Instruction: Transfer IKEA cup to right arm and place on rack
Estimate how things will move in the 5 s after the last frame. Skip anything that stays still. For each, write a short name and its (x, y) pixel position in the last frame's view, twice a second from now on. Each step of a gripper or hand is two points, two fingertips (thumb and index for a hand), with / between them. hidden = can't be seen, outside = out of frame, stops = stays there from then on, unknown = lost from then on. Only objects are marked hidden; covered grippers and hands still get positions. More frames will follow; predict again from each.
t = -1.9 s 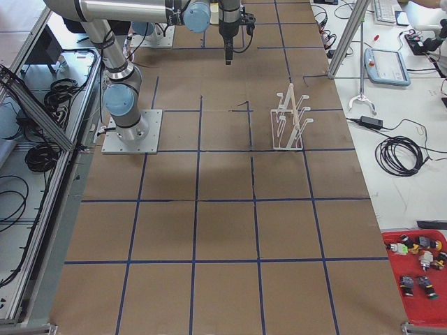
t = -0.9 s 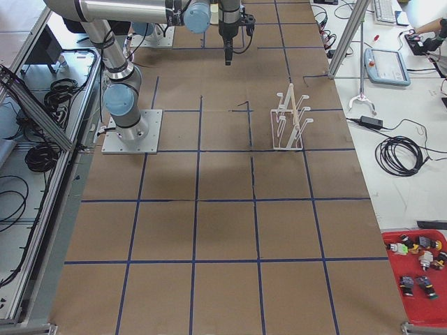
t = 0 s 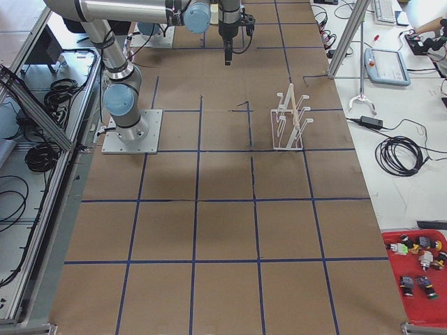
robot's left gripper: outside outside outside outside/(243, 5) (242, 8)/(242, 16) (240, 12)/(240, 19) (240, 14)/(240, 18) (240, 11)/(240, 11) outside outside outside
robot's right gripper: (227, 51)/(228, 65) (230, 50)/(230, 65) (247, 45)/(249, 61) (250, 34)/(255, 51) (252, 31)/(253, 50) (248, 24)/(245, 46) (244, 17)/(238, 37) (243, 11)/(237, 30) (242, 10)/(237, 30) (239, 19)/(232, 37) (239, 21)/(232, 39)

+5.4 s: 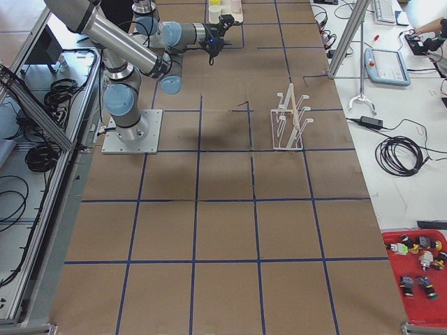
light blue cup: hidden (261, 4) (256, 9) (249, 15) (246, 18) (244, 20) (244, 22) stops
operator's hand: (413, 33)/(410, 32) (413, 33)/(410, 32) (413, 33)/(410, 32) (414, 33)/(411, 32) (419, 36)/(414, 34) (421, 37)/(416, 36) (421, 38)/(417, 36) (421, 38)/(416, 37) (417, 37)/(412, 36) stops
robot's left gripper: outside (257, 2)/(256, 2) (244, 15)/(244, 15) (239, 18)/(238, 18) stops
robot's right gripper: (240, 26)/(232, 43) (240, 29)/(231, 45) (241, 31)/(231, 47) (241, 29)/(230, 43) (242, 26)/(230, 40) (244, 23)/(232, 37) (247, 19)/(235, 33) (252, 20)/(239, 34) (253, 20)/(241, 34) (253, 20)/(242, 32) (252, 20)/(244, 31)

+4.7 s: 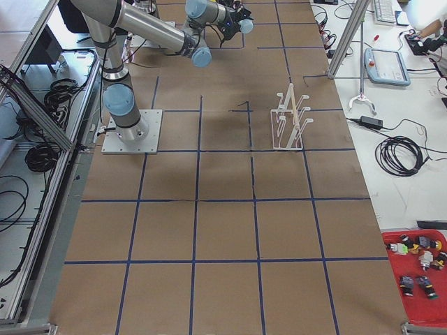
light blue cup: (246, 24) (246, 24) (246, 24) (252, 27) (269, 35) (287, 47) (300, 60) (312, 72) (313, 82) (312, 86) (311, 89)
robot's left gripper: (237, 21)/(236, 21) (238, 20)/(236, 20) (245, 16)/(234, 17) (251, 6)/(237, 8) (263, 2)/(254, 4) outside/(266, 6) outside/(250, 0) outside outside outside outside
robot's right gripper: (253, 21)/(244, 31) (252, 20)/(244, 30) (253, 20)/(244, 30) (258, 21)/(249, 32) (278, 30)/(270, 43) (299, 42)/(293, 58) (312, 55)/(310, 70) (318, 68)/(318, 81) (317, 77)/(318, 88) (318, 84)/(318, 96) (316, 85)/(317, 97)

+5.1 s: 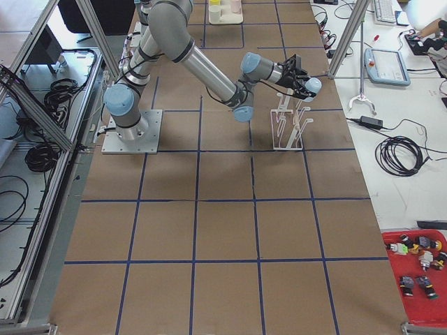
light blue cup: (311, 89) (307, 96) (303, 103) stops
white cup: (214, 13) (214, 13) (214, 13) (214, 13) hidden hidden hidden hidden hidden (260, 10) (251, 16)
robot's left gripper: outside/(216, 1) (213, 8)/(213, 16) (214, 12)/(214, 19) (216, 13)/(216, 18) (221, 9)/(221, 9) outside outside outside outside (250, 11)/(249, 11) (243, 16)/(243, 16)
robot's right gripper: (316, 84)/(316, 96) (313, 86)/(313, 97) (310, 85)/(311, 101) (312, 80)/(313, 96) (316, 54)/(318, 71) (296, 25)/(298, 43) (274, 11)/(275, 32) (262, 7)/(259, 31) (256, 10)/(251, 33) (253, 11)/(248, 33) (253, 17)/(245, 36)

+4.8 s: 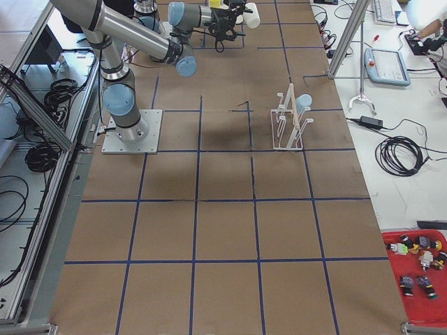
robot's left gripper: (245, 14)/(244, 15) (241, 17)/(241, 18) (241, 18)/(240, 18) (241, 18)/(240, 18) (241, 18)/(240, 18) (241, 18)/(240, 18) (241, 18)/(240, 18) (241, 18)/(240, 18) (241, 17)/(241, 17) (245, 16)/(238, 16) (250, 9)/(235, 10)
robot's right gripper: (253, 14)/(246, 34) (251, 24)/(240, 41) (248, 26)/(236, 41) (248, 23)/(235, 36) (249, 18)/(236, 30) (254, 16)/(240, 28) (257, 18)/(243, 30) stops

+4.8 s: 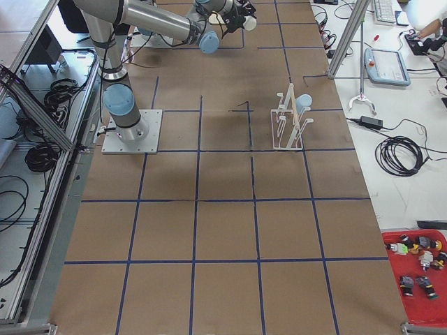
white cup: (249, 22) (263, 27) (277, 33) (291, 46) (304, 60) (313, 75) (318, 91) (322, 107) (321, 114) (318, 115) (316, 115)
robot's left gripper: (249, 12)/(233, 13) outside/(242, 1) outside outside outside outside stops
robot's right gripper: (256, 19)/(245, 28) (259, 19)/(249, 28) (282, 26)/(272, 37) (297, 38)/(289, 53) (311, 52)/(306, 67) (321, 71)/(319, 85) (328, 85)/(328, 98) (329, 103)/(330, 116) (325, 107)/(325, 120) (322, 107)/(322, 119) (318, 110)/(318, 123)

